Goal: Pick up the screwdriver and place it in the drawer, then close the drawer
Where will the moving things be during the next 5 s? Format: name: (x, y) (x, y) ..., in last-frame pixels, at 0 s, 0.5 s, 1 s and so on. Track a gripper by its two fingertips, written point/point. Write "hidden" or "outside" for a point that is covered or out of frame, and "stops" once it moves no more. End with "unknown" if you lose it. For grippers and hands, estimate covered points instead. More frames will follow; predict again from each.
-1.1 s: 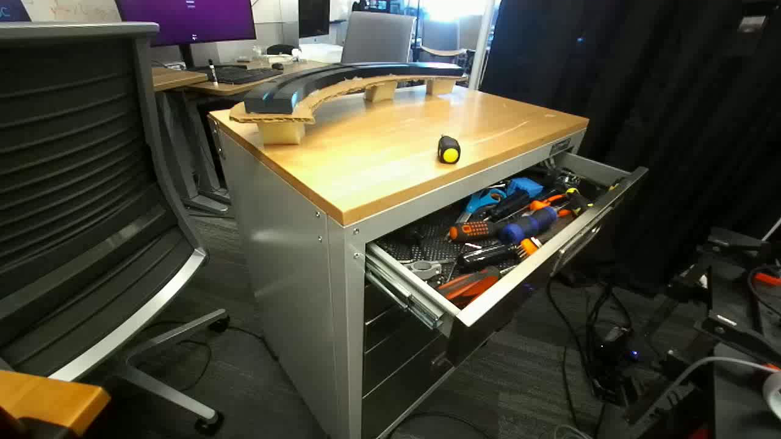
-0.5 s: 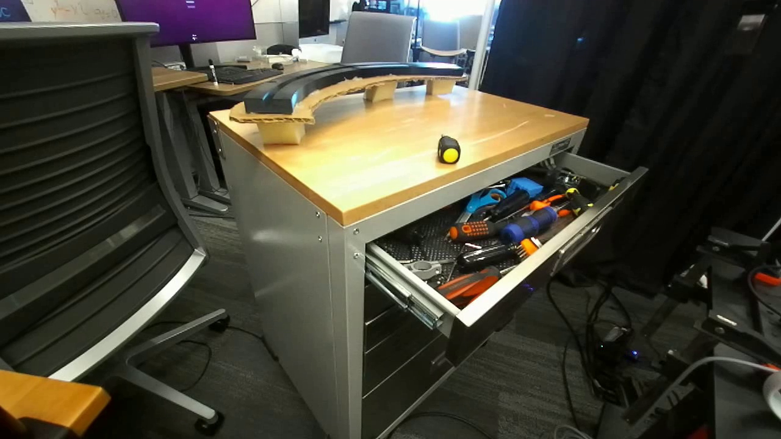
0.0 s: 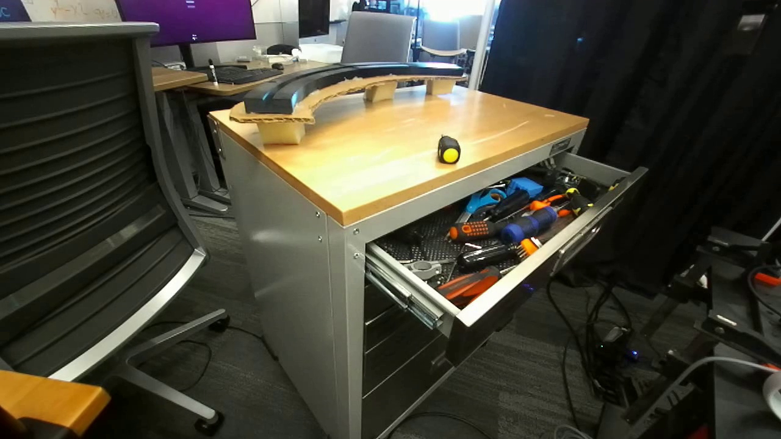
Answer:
black and yellow screwdriver: (448, 149) (448, 149) (448, 149) (448, 149) (448, 149) (460, 148) (477, 192) (491, 237) (485, 237) (478, 234) (469, 228)
gripper: (735, 53)/(734, 56) (723, 55)/(721, 59) (595, 95)/(587, 99) (502, 136)/(474, 138) (456, 153)/(426, 153) (451, 146)/(440, 147) (475, 182)/(468, 186) (502, 184)/(489, 197) (576, 185)/(561, 209) (627, 230)/(619, 245) (571, 237)/(570, 238)

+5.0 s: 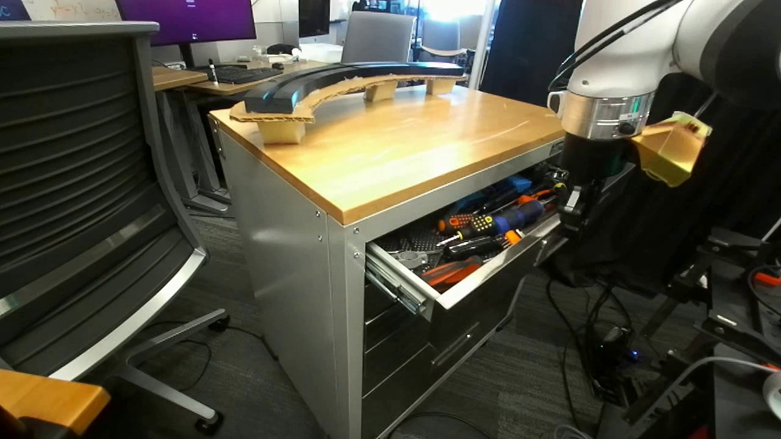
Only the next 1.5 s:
black-fronted tool drawer: (489, 237) (464, 228) (451, 222) (451, 222)
gripper: (571, 237)/(570, 238) (522, 213)/(522, 215) (492, 204)/(490, 207) (546, 206)/(538, 228)

